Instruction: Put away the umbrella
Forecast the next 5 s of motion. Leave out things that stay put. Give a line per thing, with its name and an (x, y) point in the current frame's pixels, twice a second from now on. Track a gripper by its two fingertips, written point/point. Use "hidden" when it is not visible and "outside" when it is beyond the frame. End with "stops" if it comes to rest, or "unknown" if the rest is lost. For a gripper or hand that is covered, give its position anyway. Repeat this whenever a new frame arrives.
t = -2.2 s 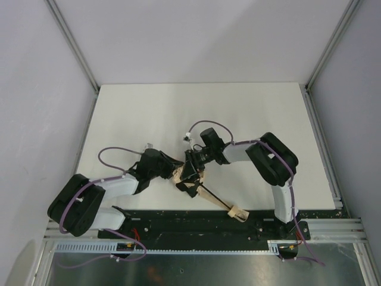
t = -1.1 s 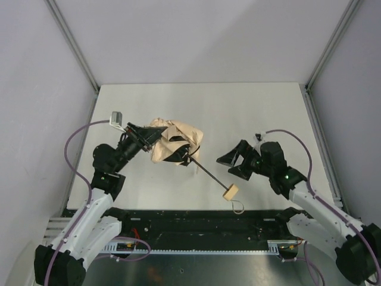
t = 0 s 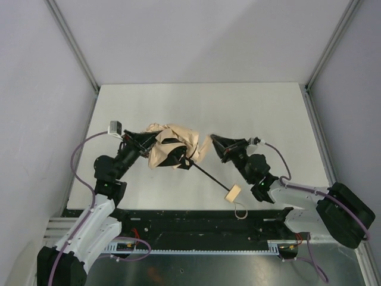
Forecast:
beige and black folding umbrella: (178, 150) (182, 154) (185, 155) (189, 162) (191, 169) (192, 169) (191, 162) (193, 167) (193, 170) stops
robot's left gripper: (165, 133)/(163, 131) (168, 139)/(165, 136) (173, 145)/(172, 142) (174, 153)/(177, 150) (176, 160)/(178, 156) (179, 161)/(182, 157) (178, 153)/(180, 150) (178, 159)/(180, 154) (178, 162)/(179, 158) stops
robot's right gripper: (212, 135)/(211, 135) (221, 117)/(221, 117) (208, 109)/(208, 109) (204, 122)/(204, 122) (201, 127)/(201, 127) (194, 132)/(194, 132) (183, 124)/(183, 124) (190, 127)/(190, 127) (200, 128)/(214, 128) (185, 172)/(193, 155) (184, 173)/(189, 162)

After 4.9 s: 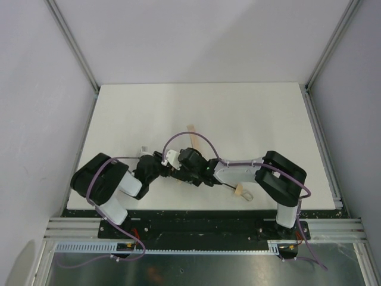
robot's left gripper: (179, 162)/(181, 157) (176, 159)/(178, 154) (173, 164)/(182, 151) (179, 162)/(187, 150) (182, 157)/(184, 155) (181, 161)/(184, 157) (179, 162)/(181, 157) (175, 164)/(184, 150) (182, 161)/(188, 151) (186, 157)/(187, 156) (187, 159)/(187, 159)
robot's right gripper: (184, 174)/(189, 161) (181, 169)/(186, 161) (180, 165)/(183, 160) (183, 166)/(186, 163) (184, 165)/(186, 163) (180, 173)/(190, 162) (186, 166)/(188, 164) (186, 166)/(189, 163) (187, 167)/(190, 165) (187, 170)/(196, 164) (191, 171)/(199, 161)

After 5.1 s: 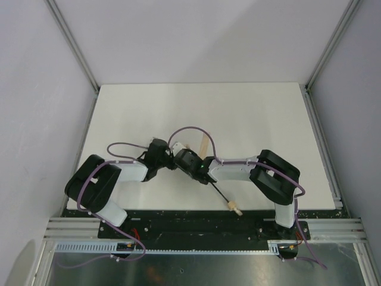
robot's left gripper: (187, 158)/(187, 158) (182, 164)/(190, 151) (188, 162)/(192, 155) (188, 164)/(191, 159) (187, 167)/(190, 161) (186, 167)/(192, 158) (187, 167)/(193, 159) (188, 168)/(193, 160) (187, 157)/(191, 151) (186, 161)/(189, 156) (185, 164)/(188, 159)
robot's right gripper: (192, 168)/(197, 163) (192, 162)/(194, 160) (190, 166)/(192, 165) (187, 174)/(196, 165) (192, 171)/(195, 168) (192, 170)/(194, 167) (192, 171)/(194, 169) (191, 163)/(202, 158) (214, 144)/(228, 146) (191, 168)/(204, 155) (181, 177)/(191, 160)

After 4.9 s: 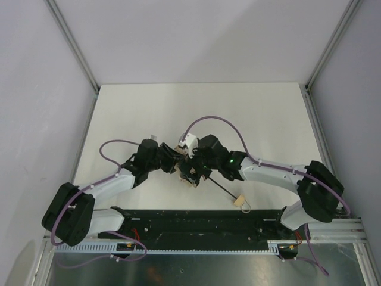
beige and black folding umbrella: (193, 170) (192, 175) (194, 174) (199, 170) (199, 171) (196, 174) (196, 171) (194, 166) (191, 154) (188, 143) (186, 140)
robot's left gripper: (185, 163)/(188, 158) (183, 167)/(186, 161) (183, 168)/(186, 162) (184, 164)/(193, 151) (186, 163)/(195, 151) (186, 160)/(193, 151) (185, 157)/(191, 148) (185, 153)/(189, 143) (180, 143)/(181, 132) (179, 124)/(176, 114) (180, 123)/(176, 113)
robot's right gripper: (181, 176)/(191, 159) (181, 178)/(190, 162) (187, 169)/(188, 167) (188, 163)/(190, 161) (188, 163)/(190, 162) (182, 167)/(184, 166) (177, 166)/(189, 159) (187, 156)/(201, 151) (236, 134)/(246, 144) (205, 162)/(208, 175) (190, 160)/(189, 175)

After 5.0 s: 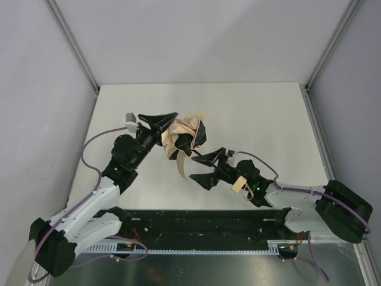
beige and black folding umbrella: (186, 139) (183, 135) (180, 129) (181, 130) (183, 131) (184, 132) (186, 146) (188, 159) (188, 169) (182, 176) (180, 185)
robot's left gripper: (179, 123)/(176, 112) (174, 118)/(170, 108) (164, 112)/(162, 103) (173, 118)/(172, 109) (174, 118)/(172, 108) (175, 117)/(172, 107) (177, 118)/(172, 108) (188, 151)/(187, 137) (180, 167)/(184, 154) (175, 175)/(183, 163) (171, 184)/(180, 173)
robot's right gripper: (192, 158)/(190, 174) (220, 160)/(221, 164) (236, 179)/(236, 179) (193, 149)/(193, 149) (204, 164)/(216, 171) (186, 168)/(189, 185) (180, 165)/(180, 166) (184, 140)/(184, 140) (192, 143)/(192, 143) (182, 163)/(182, 163) (171, 182)/(171, 182)

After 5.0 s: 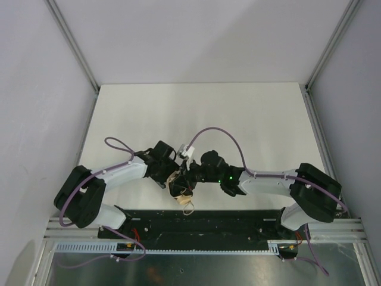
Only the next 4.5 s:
beige and black folding umbrella: (180, 185) (177, 186) (174, 186) (175, 185) (173, 188) (177, 183) (182, 175) stops
robot's left gripper: (171, 184)/(180, 173) (171, 183)/(182, 174) (171, 182)/(182, 173) (174, 179)/(184, 170) (172, 179)/(184, 171) (165, 179)/(173, 168) (167, 171)/(175, 159) stops
robot's right gripper: (172, 182)/(172, 182) (169, 187)/(169, 187) (160, 183)/(160, 183) (165, 185)/(165, 185) (166, 188)/(166, 188) (175, 172)/(175, 172) (184, 173)/(184, 172) (174, 181)/(185, 167) (171, 172)/(183, 158) (169, 171)/(182, 158)

